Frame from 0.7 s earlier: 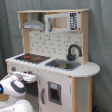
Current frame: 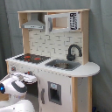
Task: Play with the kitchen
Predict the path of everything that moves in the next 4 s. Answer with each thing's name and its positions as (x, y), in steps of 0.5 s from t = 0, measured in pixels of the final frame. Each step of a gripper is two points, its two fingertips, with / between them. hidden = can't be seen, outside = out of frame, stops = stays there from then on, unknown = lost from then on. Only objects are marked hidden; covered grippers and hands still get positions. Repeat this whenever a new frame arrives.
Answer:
gripper: (27, 73)/(35, 75) (31, 74)/(31, 74) (31, 73)/(31, 73) (31, 73)/(31, 73) (30, 73)/(30, 73) (30, 73)/(30, 73) (30, 74)/(30, 74) (26, 72)/(32, 80) (24, 73)/(31, 80)

